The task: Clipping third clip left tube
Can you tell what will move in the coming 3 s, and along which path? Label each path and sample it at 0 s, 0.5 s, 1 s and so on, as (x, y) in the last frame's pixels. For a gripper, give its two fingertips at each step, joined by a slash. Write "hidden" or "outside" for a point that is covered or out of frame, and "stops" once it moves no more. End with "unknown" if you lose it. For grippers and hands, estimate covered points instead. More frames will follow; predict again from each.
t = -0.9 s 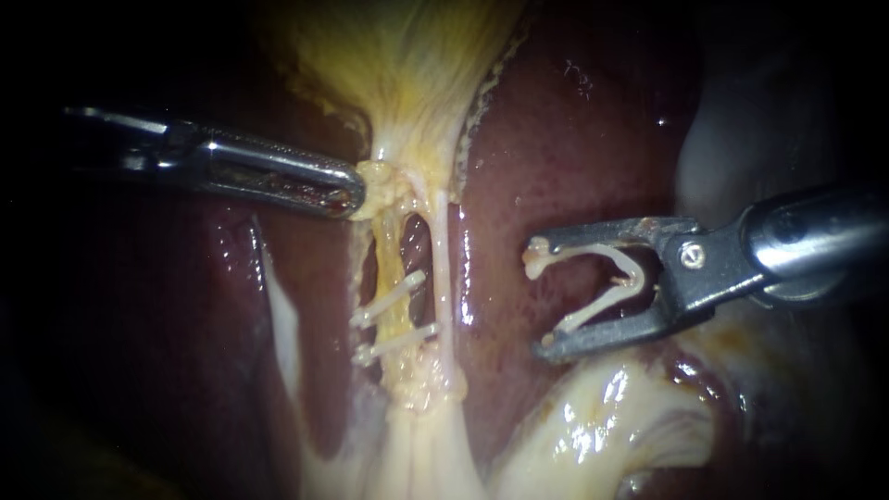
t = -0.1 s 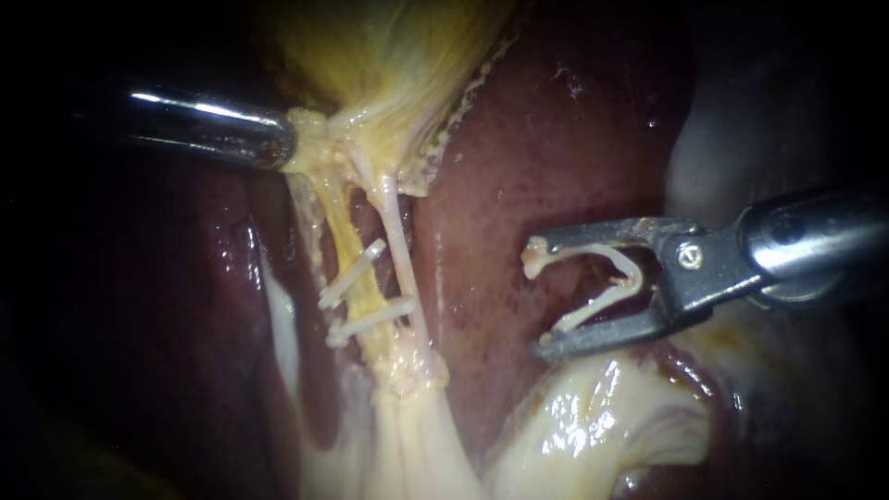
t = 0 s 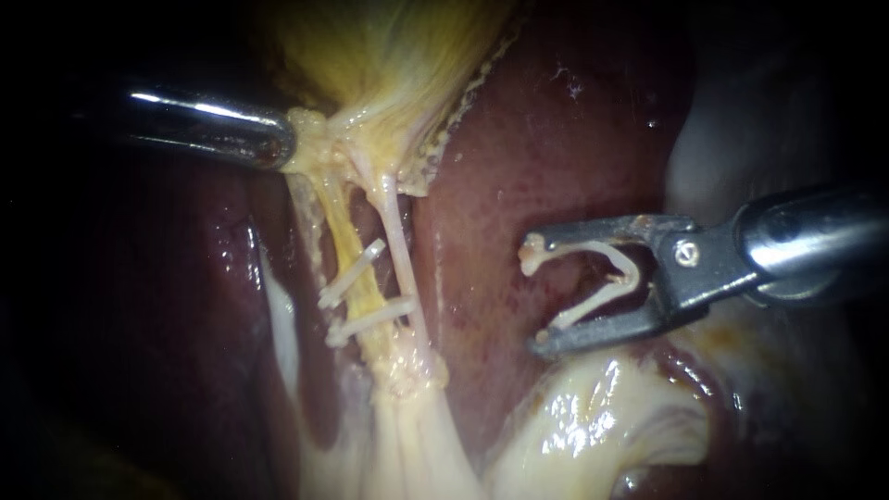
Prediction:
white surgical clip: (585, 282) (494, 240) (432, 234) (406, 242) (389, 232) (365, 220) (355, 204)
left gripper: (297, 147)/(293, 132) (302, 152)/(298, 137) (305, 155)/(301, 139) (307, 157)/(303, 142) stops
right gripper: (521, 237)/(531, 347) (444, 199)/(431, 293) (387, 200)/(365, 279) (362, 215)/(339, 286) (351, 212)/(324, 269) (318, 204)/(293, 255) (296, 194)/(283, 237)

